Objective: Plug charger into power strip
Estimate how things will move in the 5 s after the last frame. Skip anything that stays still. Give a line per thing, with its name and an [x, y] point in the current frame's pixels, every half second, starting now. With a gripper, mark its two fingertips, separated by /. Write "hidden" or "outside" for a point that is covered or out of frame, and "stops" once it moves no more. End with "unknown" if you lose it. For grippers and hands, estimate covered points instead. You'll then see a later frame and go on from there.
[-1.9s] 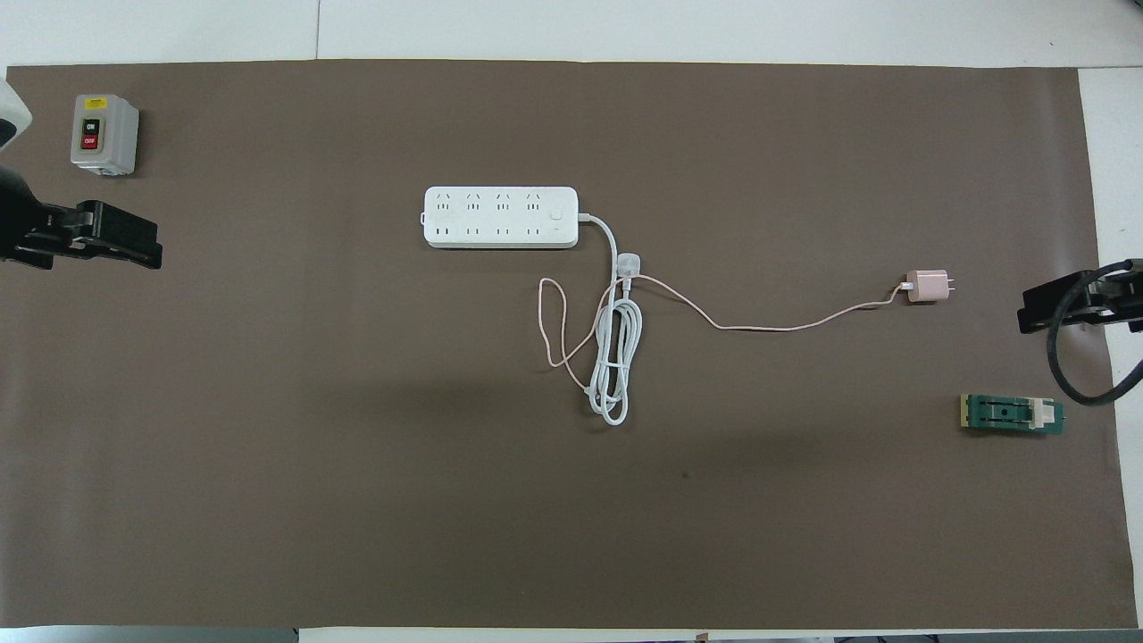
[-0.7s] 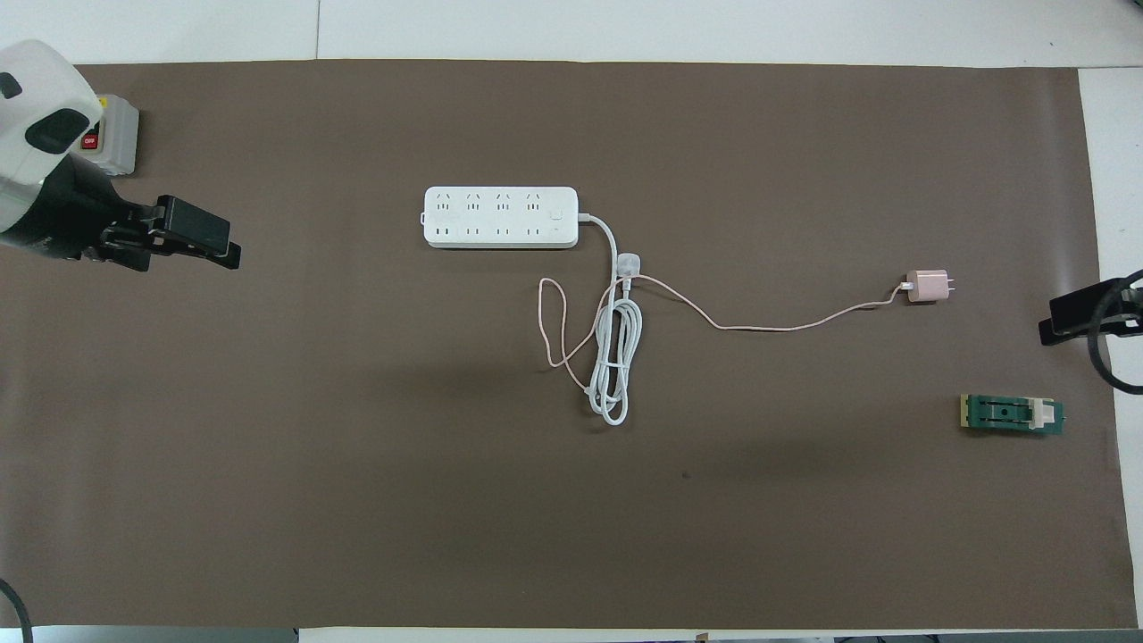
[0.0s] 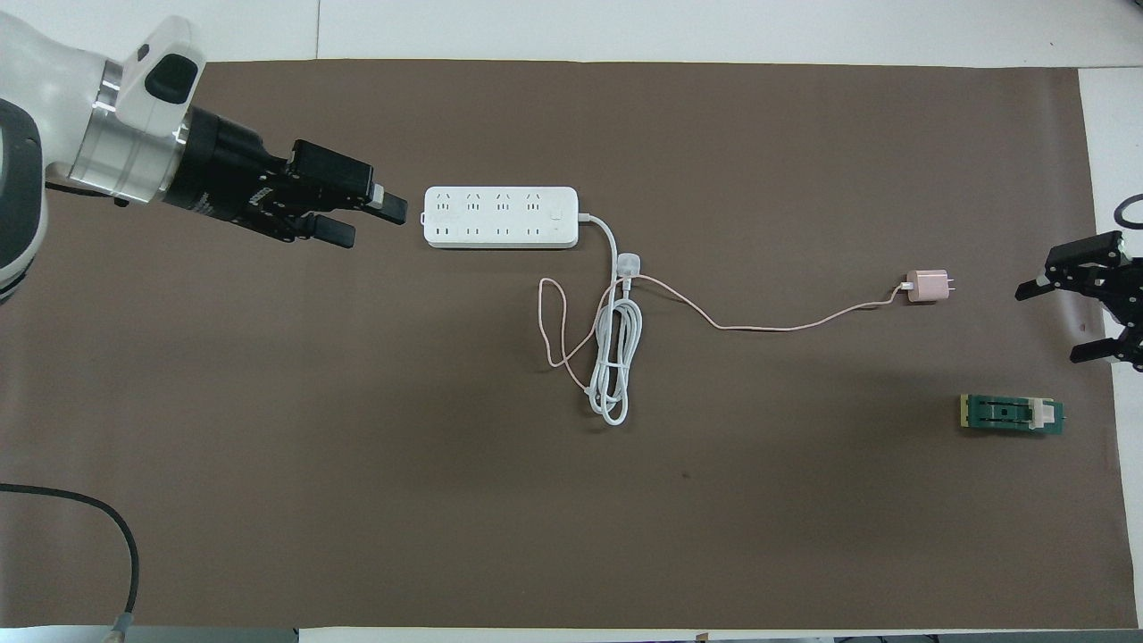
pink charger with cable: [927, 286] [927, 286] [927, 286] [927, 286] [927, 286] [918, 279] [860, 232] [714, 198] [603, 202] [559, 214] [545, 220]
robot's left gripper: [407, 209]/[359, 234] [445, 176]/[424, 201] [458, 176]/[465, 201] [499, 216]/[505, 242] [513, 217]/[518, 245] [530, 223]/[534, 251] [543, 231]/[545, 256] [542, 230]/[545, 256] [537, 225]/[541, 250] [531, 216]/[536, 240] [528, 213]/[533, 236]
robot's right gripper: [1070, 351]/[1018, 293] [1001, 335]/[972, 270] [961, 324]/[944, 260] [947, 321]/[933, 261] [937, 318]/[924, 261] [925, 298]/[919, 267] [873, 252]/[866, 217] [729, 219]/[721, 182] [600, 226]/[594, 188] [551, 242]/[545, 203] [549, 241]/[543, 203]

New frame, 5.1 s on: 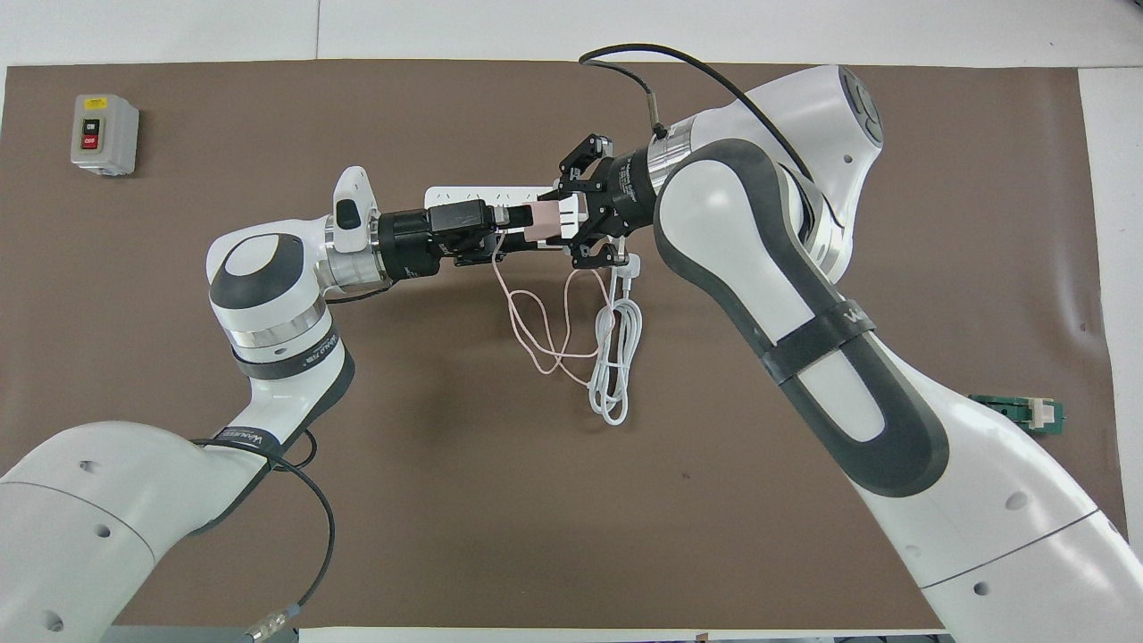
pink charger with cable: [545, 220] [543, 219] [538, 215] [512, 199] [430, 210] [334, 232] [241, 263] [193, 272] [204, 268] [266, 238] [356, 208]
robot's left gripper: [528, 213]/[533, 236] [539, 219]/[540, 228] [536, 218]/[536, 223] [510, 202]/[508, 205] [430, 214]/[421, 218] [321, 239]/[307, 245] [246, 267]/[224, 274] [189, 276]/[162, 282] [200, 276]/[172, 285] [258, 238]/[232, 255] [364, 193]/[352, 216]
robot's right gripper: [549, 241]/[543, 203] [549, 240]/[543, 202] [548, 237]/[543, 198] [603, 217]/[601, 140] [757, 185]/[759, 101] [874, 228]/[848, 146] [993, 243]/[919, 204] [1109, 233]/[1013, 231] outside/[1041, 296] outside/[1055, 289] outside/[1050, 295]

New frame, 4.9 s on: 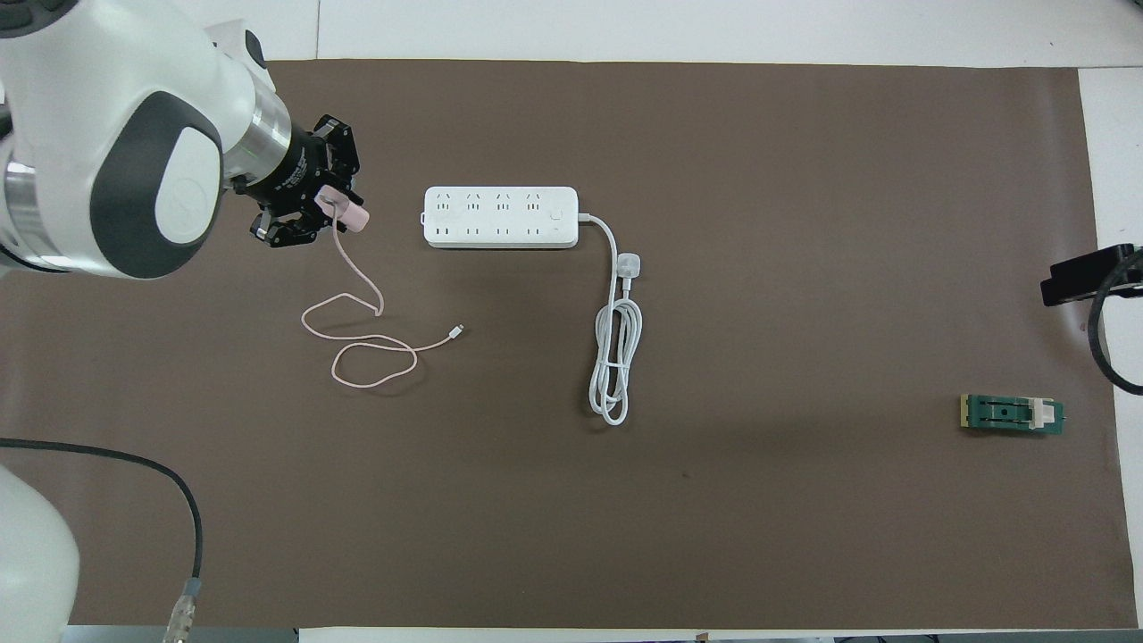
pink charger with cable: [346, 211] [407, 193] hidden hidden hidden hidden hidden hidden hidden hidden hidden
robot's left gripper: [351, 202]/[337, 224] [405, 181]/[403, 204] [433, 202]/[434, 223] [437, 210]/[438, 231] stops

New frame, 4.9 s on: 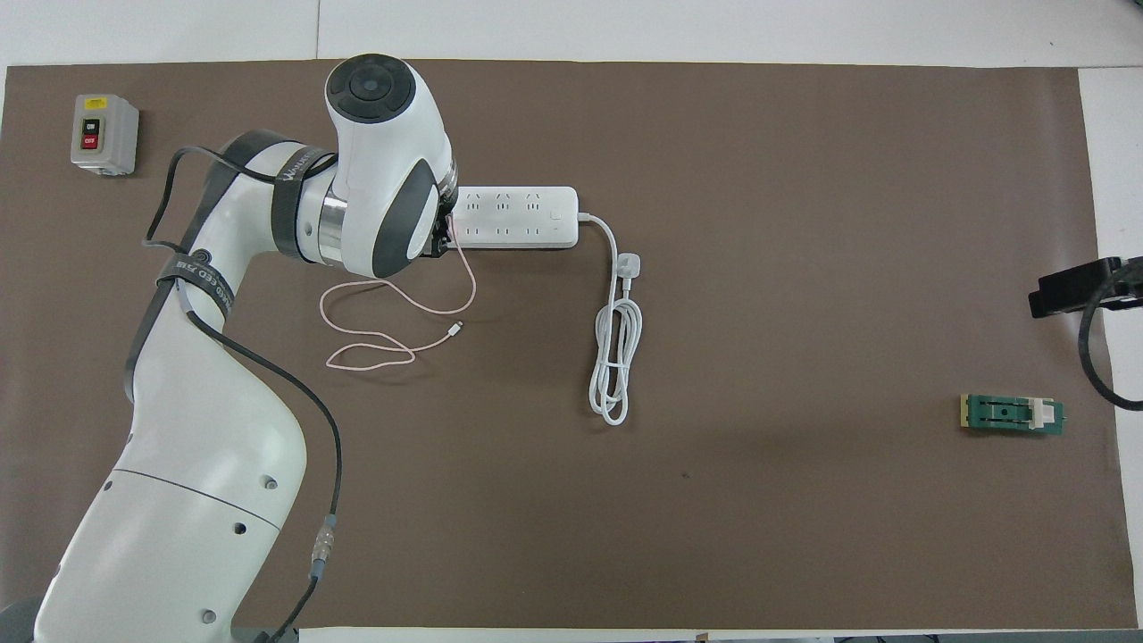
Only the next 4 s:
robot's left gripper: [444, 216]/[443, 237] [418, 164]/[410, 230] [251, 120]/[199, 187] [53, 154]/outside [9, 205]/outside [78, 289]/outside [114, 290]/[10, 302] [115, 275]/[10, 287] [134, 275]/[32, 287]

